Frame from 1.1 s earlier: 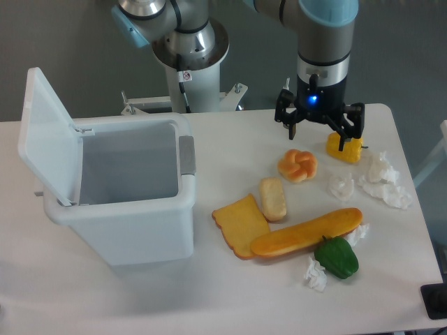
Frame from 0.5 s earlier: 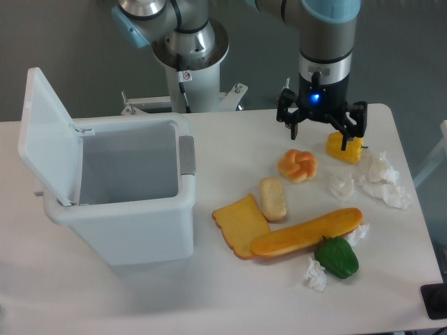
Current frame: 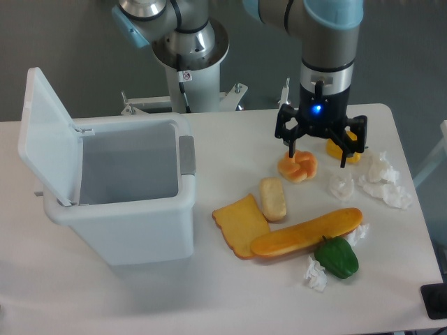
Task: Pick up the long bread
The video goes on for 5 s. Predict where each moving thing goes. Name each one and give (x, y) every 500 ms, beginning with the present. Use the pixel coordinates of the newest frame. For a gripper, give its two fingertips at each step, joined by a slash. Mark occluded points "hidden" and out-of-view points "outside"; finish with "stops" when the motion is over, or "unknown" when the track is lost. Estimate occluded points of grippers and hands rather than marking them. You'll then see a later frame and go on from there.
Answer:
gripper: (340, 164)/(293, 155) (333, 185)/(288, 173) (311, 217)/(269, 202) (305, 223)/(267, 203) (291, 245)/(259, 218) (284, 253)/(256, 224) (282, 259)/(256, 230) (287, 262)/(262, 232) (282, 263)/(258, 234) (279, 261)/(257, 235) (275, 257)/(260, 239)

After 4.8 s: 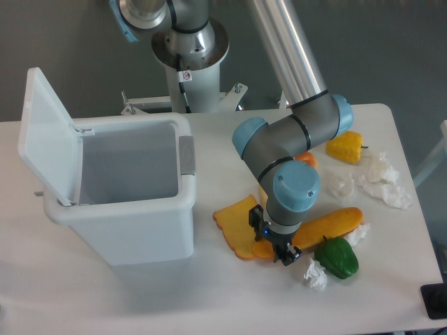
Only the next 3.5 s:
long bread: (307, 233) (309, 233) (307, 235) (310, 220) (318, 203) (331, 185) (337, 179) (340, 178)
gripper: (277, 258)/(259, 238) (274, 252)/(265, 242) (267, 250)/(266, 249) (267, 237)/(267, 236) (280, 210)/(279, 209) (297, 193)/(296, 192) (302, 189)/(302, 189) (304, 189)/(303, 188)

